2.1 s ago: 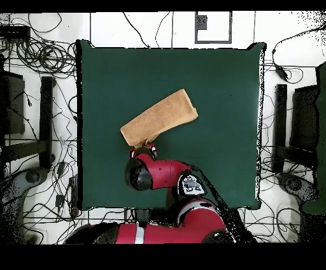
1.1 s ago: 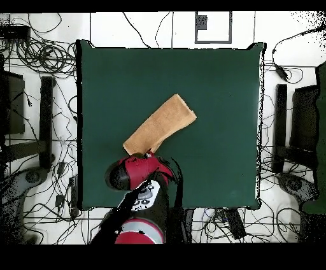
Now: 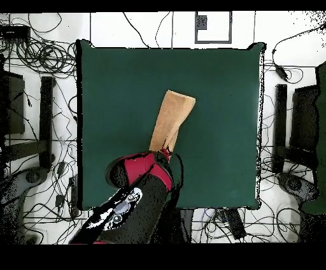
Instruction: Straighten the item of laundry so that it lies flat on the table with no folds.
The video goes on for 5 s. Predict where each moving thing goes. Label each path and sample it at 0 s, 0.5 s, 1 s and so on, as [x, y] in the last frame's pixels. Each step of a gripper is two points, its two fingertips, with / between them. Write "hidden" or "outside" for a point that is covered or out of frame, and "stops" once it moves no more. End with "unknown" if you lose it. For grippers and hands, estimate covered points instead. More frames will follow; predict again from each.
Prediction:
tan towel: [170, 127] [172, 128] [167, 129] [167, 128] [171, 125] [175, 116] [175, 115] [173, 113] [173, 114] [177, 116] [181, 119]
robot gripper: [167, 149]/[169, 151] [178, 151]/[179, 154] [189, 147]/[190, 149] [194, 143]/[195, 145] [196, 133]/[197, 136] [197, 107]/[200, 108] [185, 98]/[189, 99] [172, 98]/[176, 98] [171, 102]/[174, 103] [191, 105]/[194, 106] [212, 111]/[216, 111]

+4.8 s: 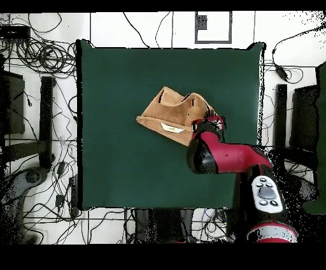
tan towel: [180, 118] [183, 120] [182, 119] [182, 119] [188, 116] [191, 116] [192, 116] stops
robot gripper: [209, 111]/[213, 111] [220, 112]/[223, 112] [214, 106]/[218, 106] [212, 106]/[216, 106] [224, 114]/[227, 114] [230, 123]/[234, 122] [231, 125]/[238, 124] [236, 123]/[247, 121] [234, 117]/[247, 113] [211, 112]/[225, 108] [190, 108]/[204, 102]

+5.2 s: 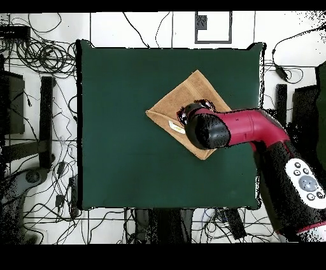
robot gripper: [184, 107]/[197, 101] [178, 105]/[192, 98] [178, 103]/[193, 96] [181, 100]/[195, 94] [184, 98]/[198, 93] [188, 101]/[196, 99] [187, 106]/[192, 105] [181, 107]/[186, 107] [185, 109]/[189, 108] [188, 108]/[193, 108] [187, 112]/[191, 111]

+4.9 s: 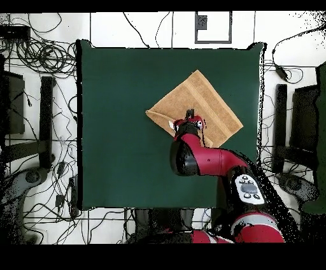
robot gripper: [188, 110]/[193, 110] [184, 118]/[188, 118] [184, 122]/[188, 121] [184, 124]/[188, 123] [185, 129]/[189, 128] [185, 136]/[189, 135] [181, 139]/[185, 139] [178, 140]/[182, 139] [171, 141]/[175, 140] [166, 143]/[170, 141] [163, 144]/[167, 143]

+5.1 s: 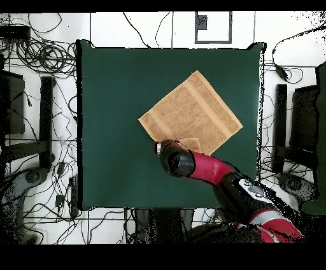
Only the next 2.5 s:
robot gripper: [162, 145]/[167, 144] [158, 149]/[162, 148] [160, 155]/[164, 154] [159, 157]/[170, 154] stops

